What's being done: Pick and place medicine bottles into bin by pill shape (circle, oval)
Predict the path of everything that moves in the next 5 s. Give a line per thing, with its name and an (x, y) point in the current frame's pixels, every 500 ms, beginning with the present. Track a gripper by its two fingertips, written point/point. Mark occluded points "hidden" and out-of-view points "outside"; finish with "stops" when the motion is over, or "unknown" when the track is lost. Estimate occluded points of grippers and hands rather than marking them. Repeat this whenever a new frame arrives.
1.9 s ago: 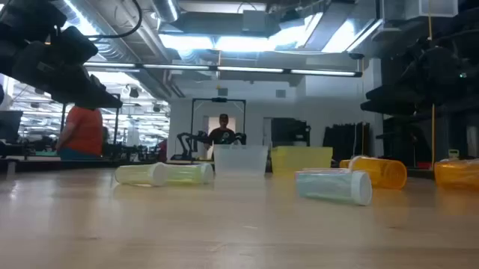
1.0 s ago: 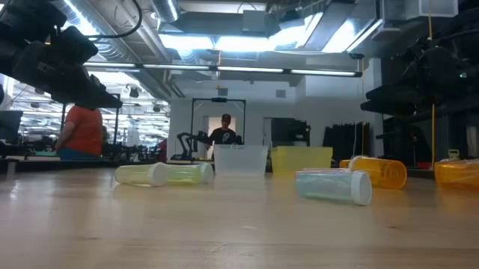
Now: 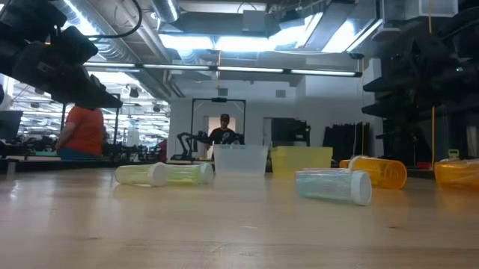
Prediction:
orange pill bottle: (359, 168) (359, 168) (359, 168) (359, 168) (359, 168) (359, 168) (359, 168) (356, 168) (353, 168) (341, 154) (310, 122)
robot's right gripper: (363, 90)/(362, 111) (362, 56)/(356, 78) (356, 79)/(353, 101) (349, 69)/(350, 92) (351, 90)/(362, 101) (355, 139)/(364, 140) (360, 167)/(364, 161) (360, 186)/(373, 180) (355, 181)/(365, 178) (351, 172)/(361, 170) (290, 117)/(302, 119)

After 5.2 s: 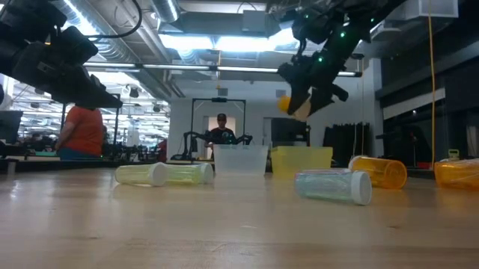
orange pill bottle: (294, 107) (297, 136) (297, 149) (296, 164) stops
robot's right gripper: (290, 116)/(302, 119) (294, 149)/(307, 151) (291, 141)/(305, 144) (289, 132)/(303, 136) (317, 112)/(330, 123) (369, 89)/(384, 97) (411, 86)/(428, 91) (386, 115)/(405, 123) (359, 129)/(378, 137) (370, 165)/(389, 167) (376, 189)/(393, 186)

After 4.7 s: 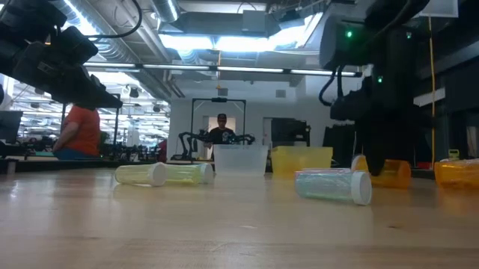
orange pill bottle: (381, 172) (369, 167) (312, 126) (295, 113) (291, 138) (288, 156) (289, 161) (291, 167) stops
robot's right gripper: (375, 178)/(394, 177) (363, 181)/(378, 180) (290, 121)/(302, 122) (291, 123)/(302, 123) (286, 130)/(300, 131) (280, 126)/(298, 128) (304, 101)/(321, 101) (362, 113)/(377, 108) (452, 138)/(458, 129) (463, 171)/(470, 160) (454, 198)/(473, 187)

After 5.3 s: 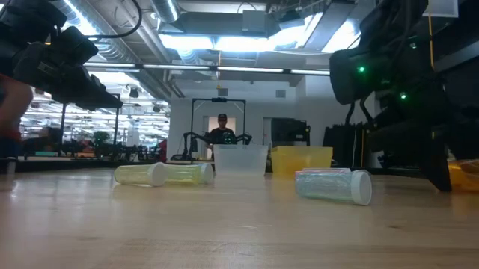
orange pill bottle: (473, 176) (416, 159) (359, 141) (302, 123) (301, 140) (301, 157) (300, 164) stops
orange pill bottle: (464, 173) (464, 173) (464, 173) (464, 173) (464, 173) (464, 173) (464, 173) (464, 173) (464, 173) (459, 173) (453, 173)
robot's right gripper: (443, 195)/(475, 183) (404, 184)/(421, 179) (282, 102)/(295, 100) (287, 124)/(300, 124) (288, 124)/(300, 123) (284, 124)/(303, 124) (349, 132)/(366, 124) (377, 114)/(389, 102) (438, 133)/(468, 126) (446, 150)/(478, 139) (452, 162)/outside

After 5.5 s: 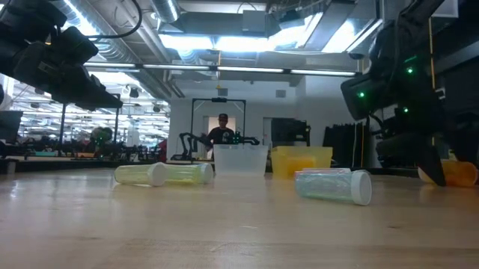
orange pill bottle: (448, 173) (427, 172) (413, 172) (392, 170) (350, 151) (302, 123) (294, 119) stops
robot's right gripper: (445, 188)/(476, 176) (421, 188)/(448, 179) (405, 189)/(428, 183) (386, 188)/(408, 186) (352, 166)/(365, 168) (284, 114)/(294, 121) (282, 125)/(293, 131) stops

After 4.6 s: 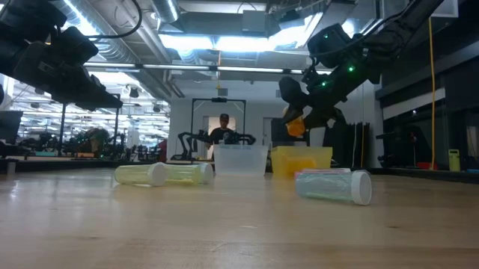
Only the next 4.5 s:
orange pill bottle: (294, 122) (295, 122) (294, 122) (292, 128) (291, 143) (293, 161) stops
robot's right gripper: (282, 124)/(294, 130) (283, 124)/(295, 129) (281, 124)/(294, 130) (280, 124)/(292, 130) (277, 123)/(293, 131) (273, 122)/(291, 134) (259, 103)/(274, 119) (285, 122)/(295, 139) (291, 126)/(303, 145) (290, 125)/(302, 144)

